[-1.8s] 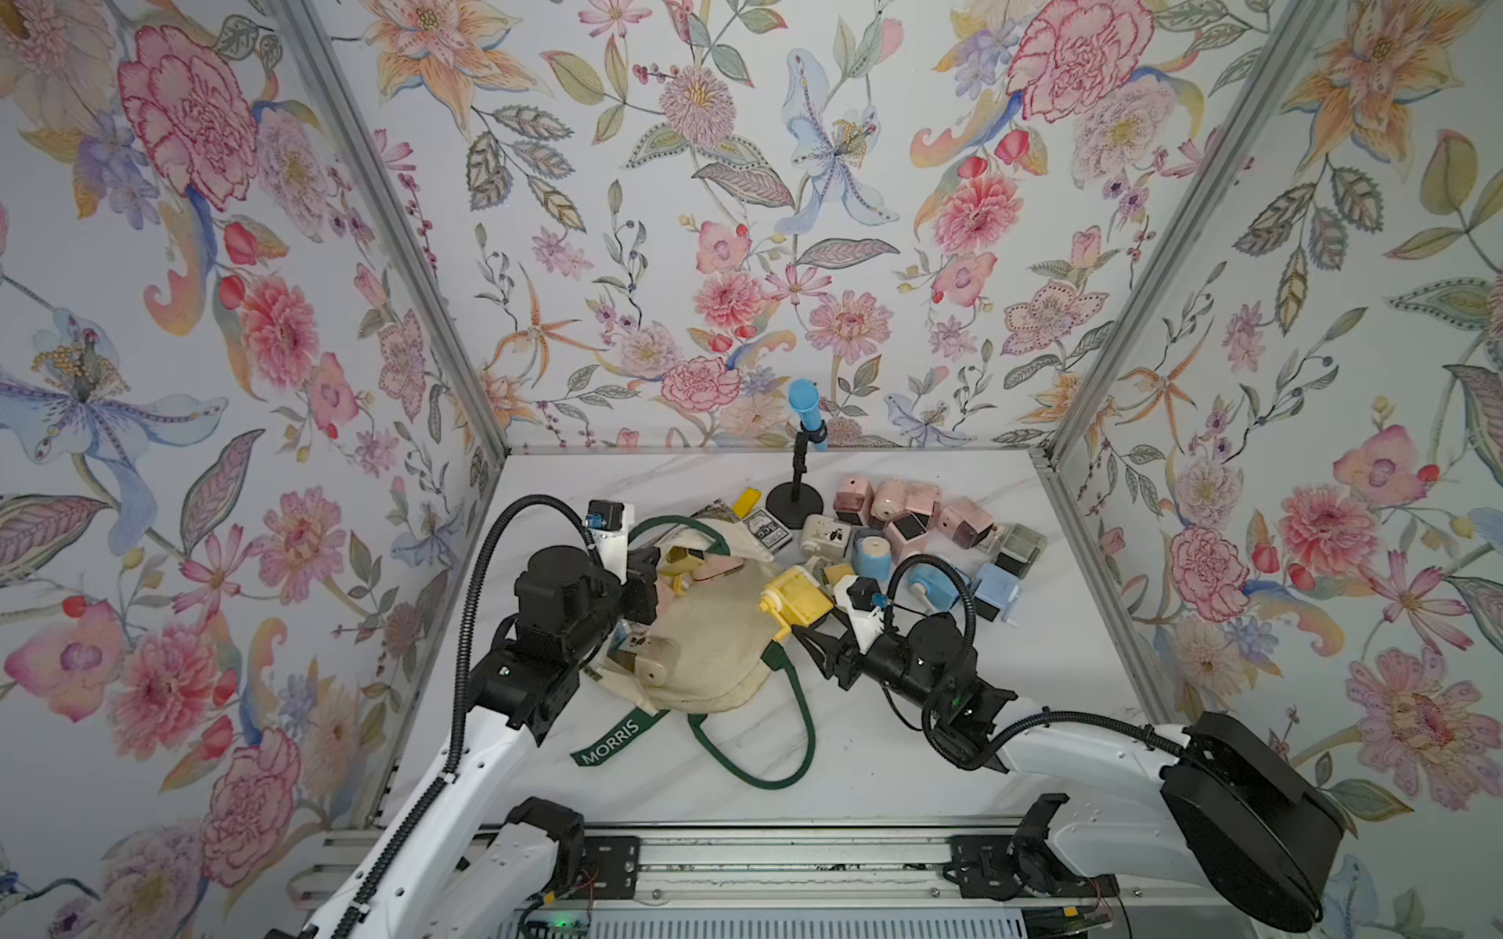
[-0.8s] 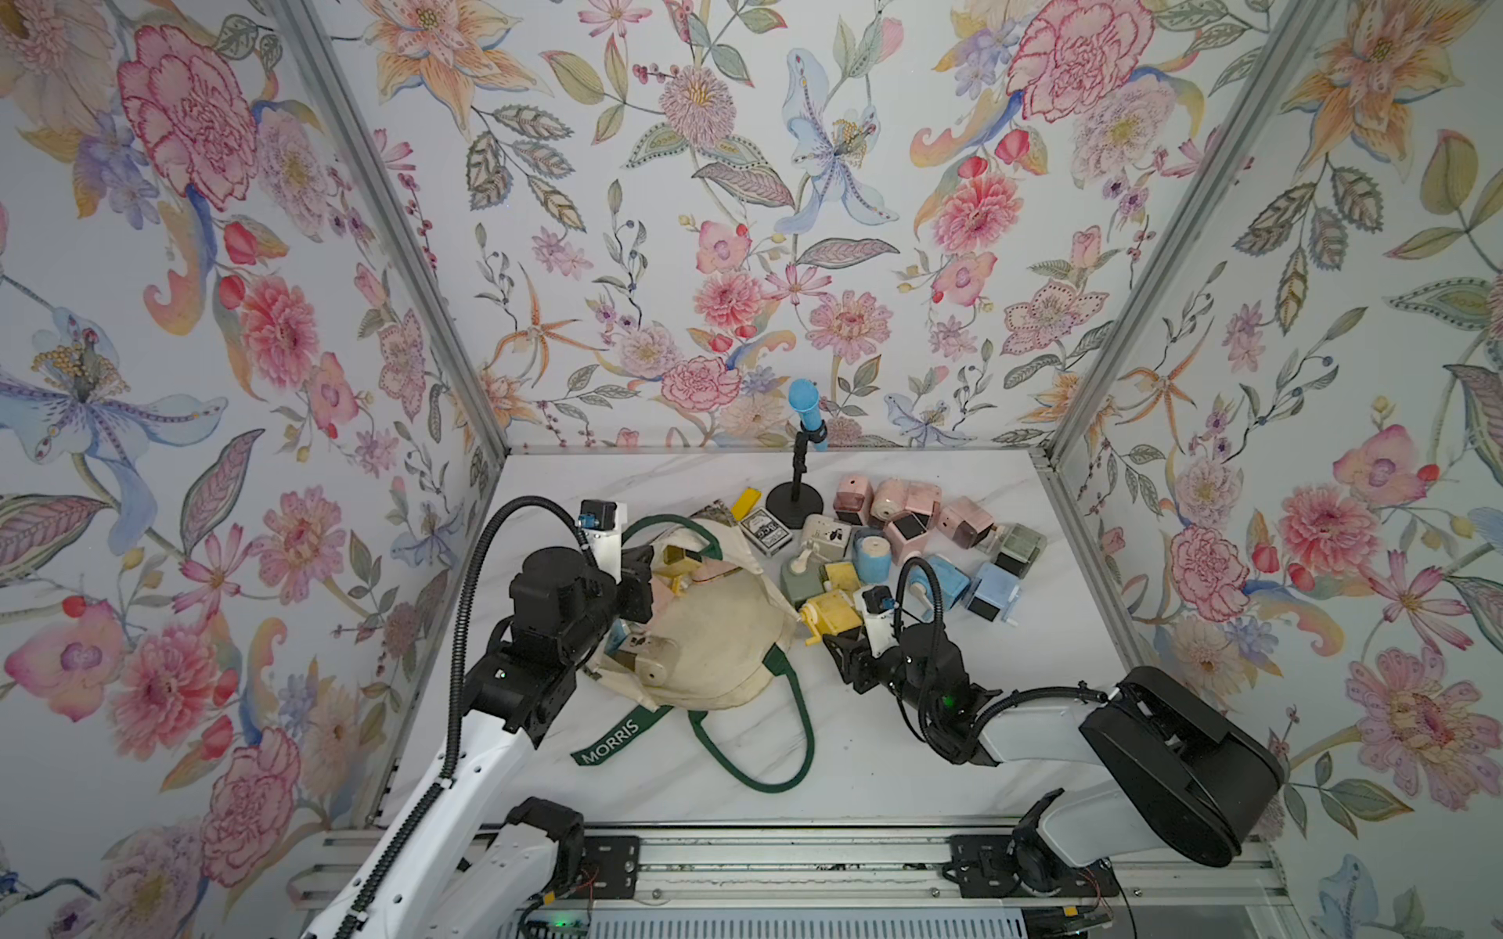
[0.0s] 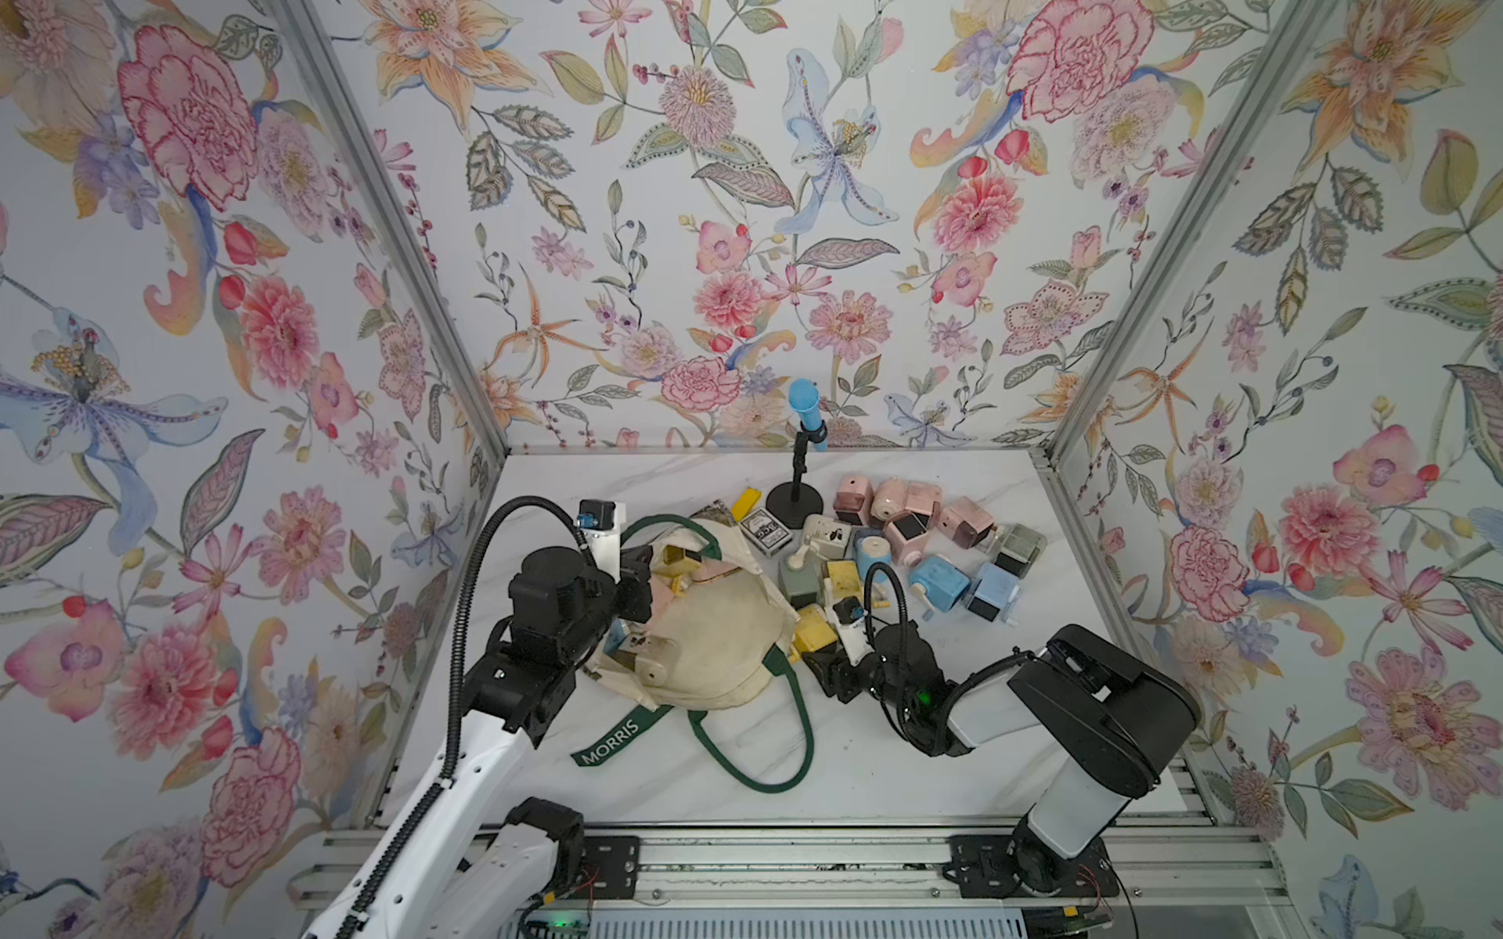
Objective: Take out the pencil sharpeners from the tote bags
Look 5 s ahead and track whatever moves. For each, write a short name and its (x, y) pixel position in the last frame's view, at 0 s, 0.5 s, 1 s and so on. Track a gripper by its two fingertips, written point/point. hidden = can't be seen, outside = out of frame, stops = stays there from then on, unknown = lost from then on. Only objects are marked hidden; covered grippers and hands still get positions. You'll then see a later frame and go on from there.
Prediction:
robot's right gripper: (803, 657)/(832, 637) (791, 649)/(836, 611) (696, 682)/(738, 634) (649, 665)/(699, 639) (646, 613)/(693, 604) (646, 586)/(686, 589) (651, 565)/(684, 572) (654, 559)/(683, 565) (659, 555)/(681, 558) (663, 564)/(683, 565) (679, 583)/(698, 582)

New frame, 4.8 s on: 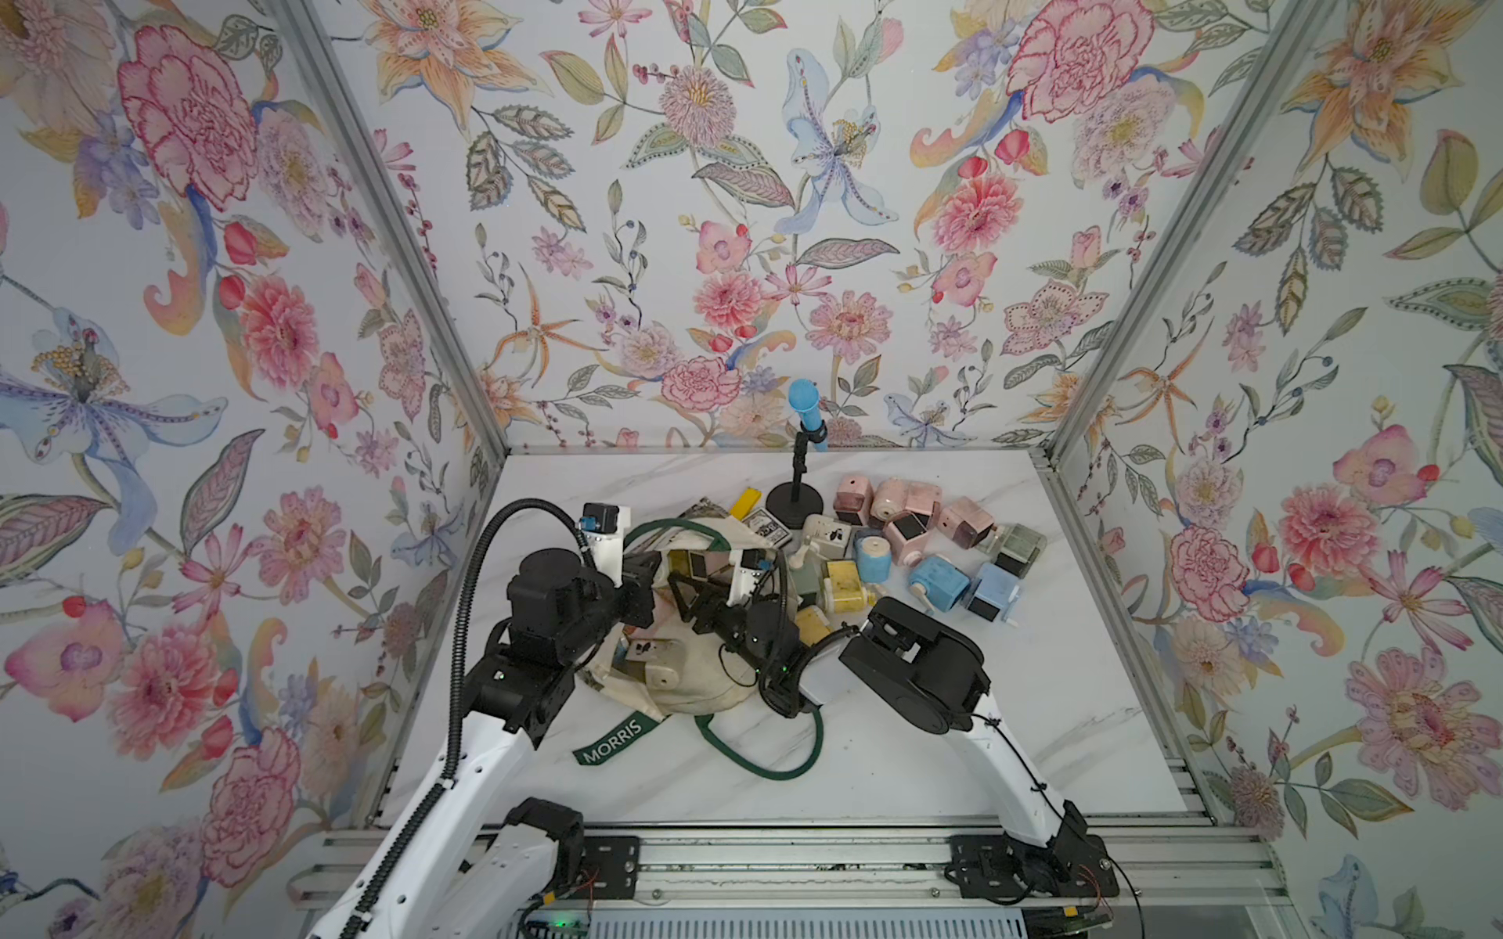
yellow pencil sharpener with dark drawer: (695, 568) (707, 575) (709, 572) (778, 581) (863, 601) (878, 614) (862, 623) stops
robot's right gripper: (671, 576)/(690, 576) (688, 589)/(709, 585) (686, 588)/(708, 575) (729, 624)/(754, 599) (868, 607)/(903, 599) (867, 640)/(902, 633) (848, 641)/(882, 632) (830, 637)/(876, 625) (818, 617)/(865, 601) (720, 672)/(757, 636) (673, 643)/(724, 614)

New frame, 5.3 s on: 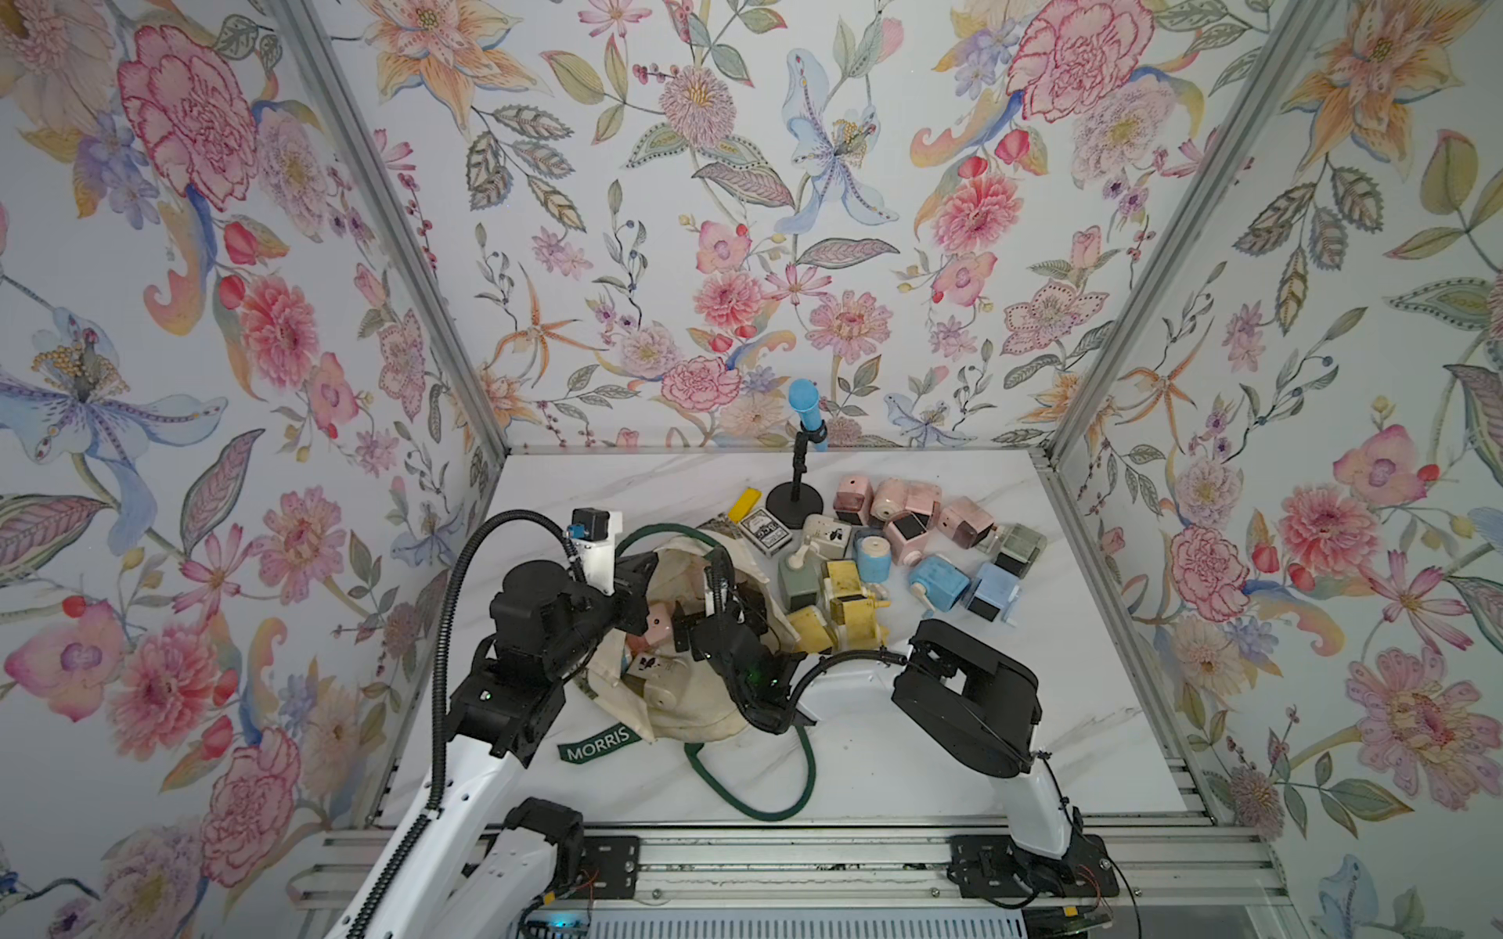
robot's right gripper: (679, 602)/(736, 587) (674, 589)/(729, 576) (656, 627)/(697, 593) (654, 581)/(707, 558) (663, 573)/(708, 556) (685, 596)/(718, 580) (685, 595)/(728, 574) (667, 580)/(713, 557) (677, 585)/(708, 568) (688, 583)/(717, 570) (676, 580)/(711, 564)

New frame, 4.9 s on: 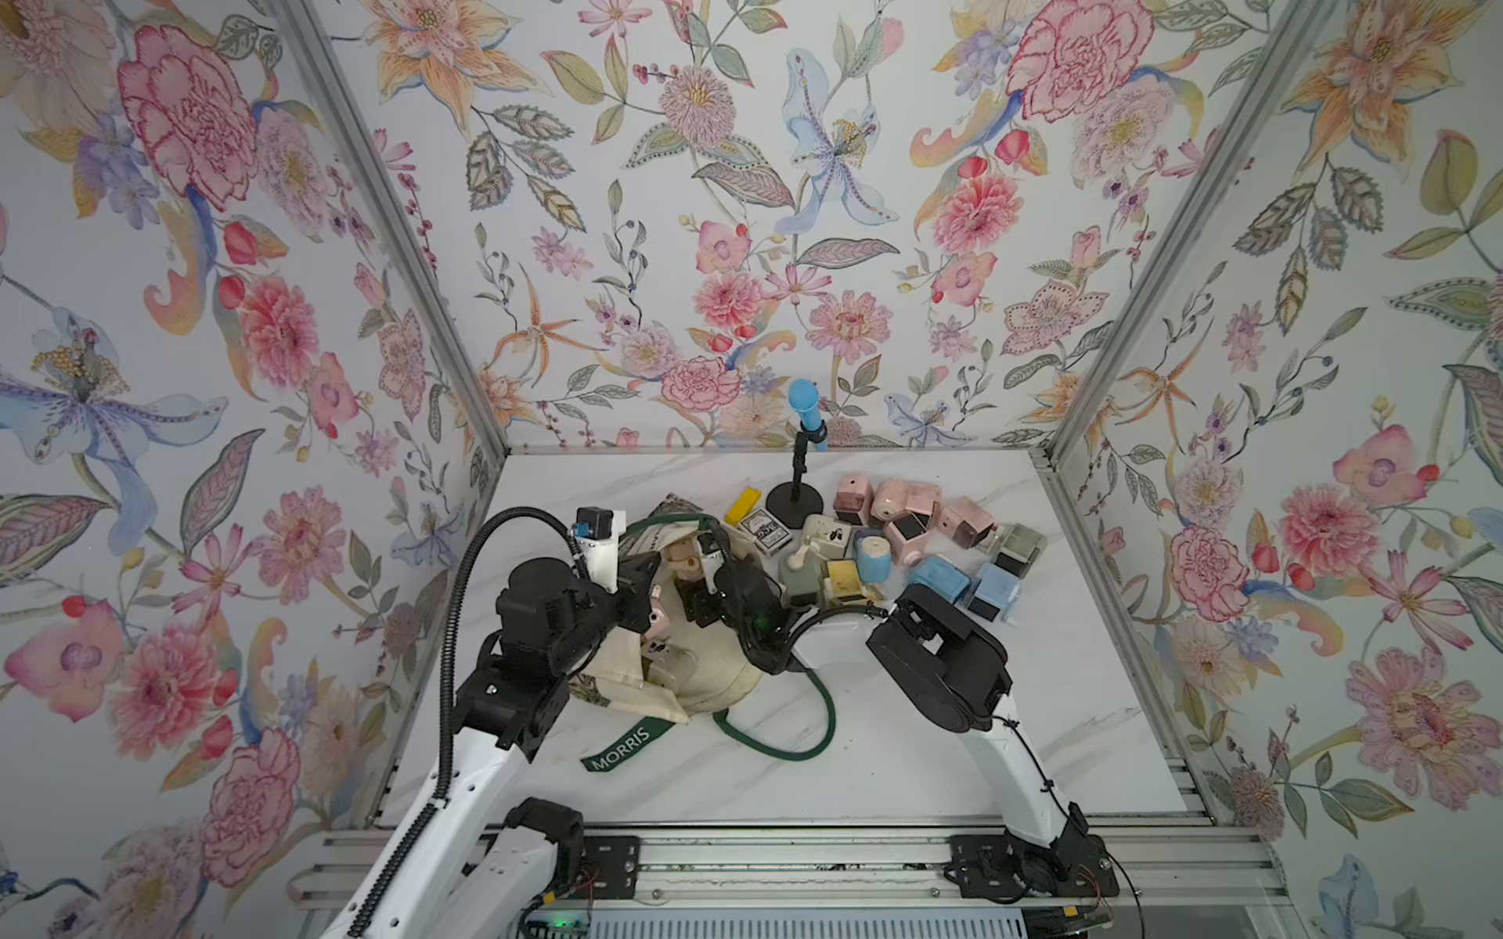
pale pink pencil sharpener: (686, 561) (684, 561) (693, 589) (703, 610) (813, 603) (927, 607) (927, 629) (916, 627) hidden (909, 627) (909, 627)
robot's right gripper: (677, 581)/(712, 565) (680, 579)/(706, 565) (688, 612)/(712, 594) (695, 631)/(718, 607) (794, 633)/(822, 613) (921, 621)/(953, 622) (912, 648)/(942, 649) (894, 635)/(944, 636) (795, 610)/(843, 581) (744, 587)/(766, 568) (733, 623)/(734, 622)

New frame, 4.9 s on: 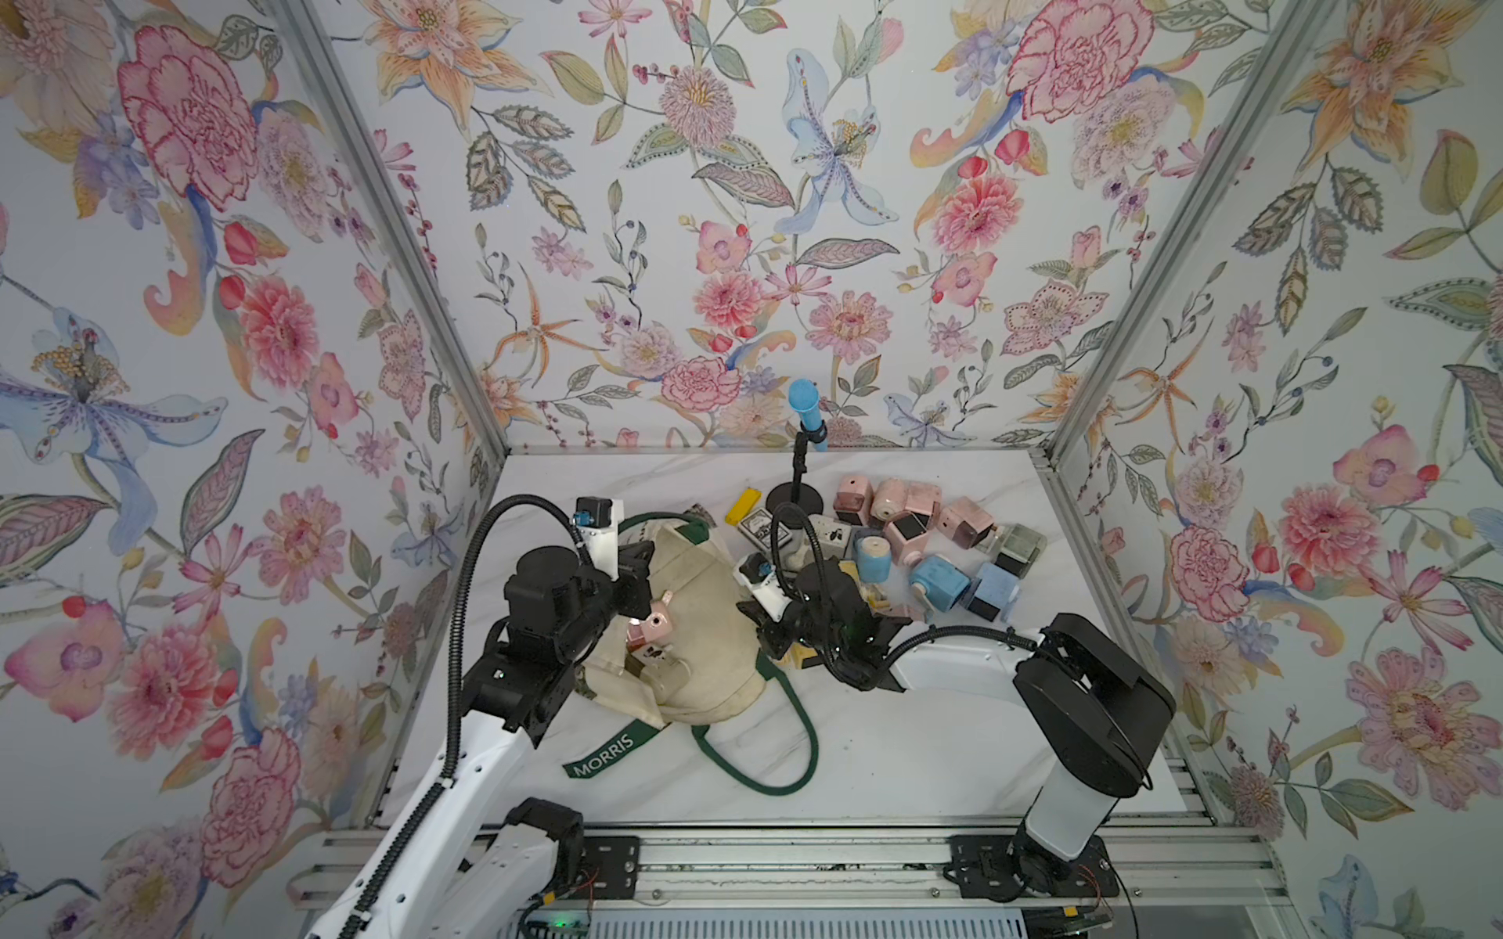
pink boxy pencil sharpener: (650, 627) (653, 617) (655, 617) (655, 620) (655, 620) (657, 620) (658, 620) (676, 634) (703, 643) (733, 648) (862, 594)
robot's left gripper: (650, 545)/(652, 545) (645, 505)/(647, 505) (647, 517)/(649, 518) stops
robot's right gripper: (736, 608)/(738, 607) (730, 648)/(748, 613) (705, 678)/(719, 626) (649, 667)/(659, 617) (648, 649)/(661, 598) (645, 639)/(655, 590) (650, 639)/(655, 607) (665, 654)/(673, 620) (674, 674)/(684, 636) (727, 668)/(741, 628) (842, 600)/(872, 579)

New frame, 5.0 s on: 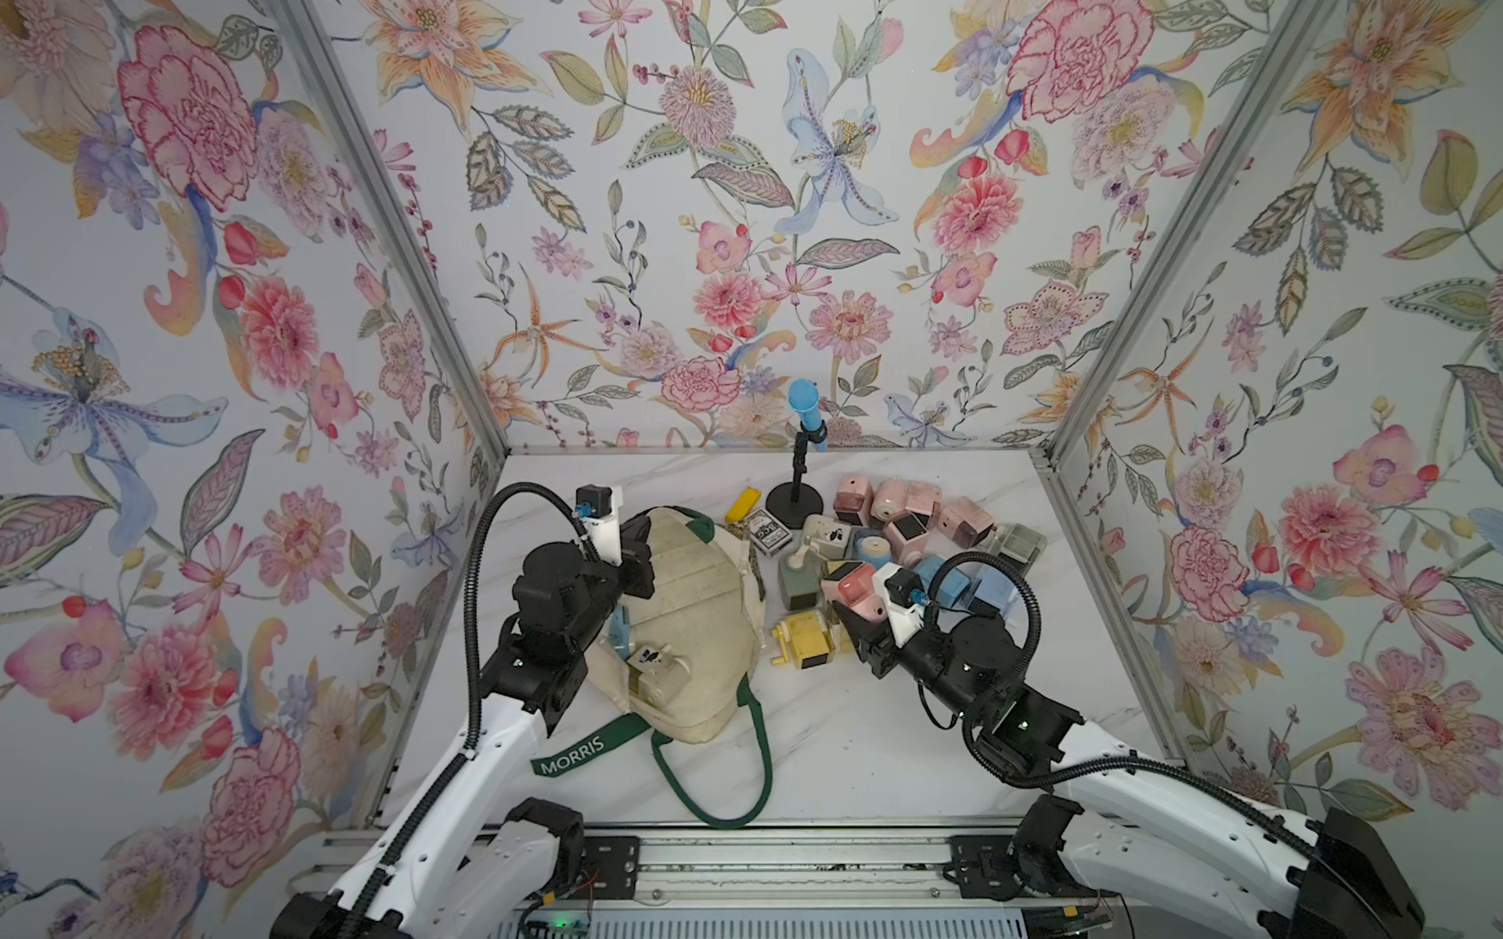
pink boxy pencil sharpener: (862, 594) (963, 599) (952, 625) stops
beige pencil sharpener: (655, 667) (655, 667) (655, 667) (655, 667) (655, 667) (655, 667) (654, 667) (653, 667) (650, 667) (662, 671) (686, 671)
robot's right gripper: (835, 602)/(865, 579) (943, 599)/(978, 602) (936, 630)/(969, 635) (924, 626)/(969, 632) (857, 616)/(898, 599) (696, 692)/(718, 643) (642, 693)/(672, 638) (638, 686)/(671, 639) (635, 692)/(666, 650) (651, 703)/(676, 663) (672, 702)/(695, 655)

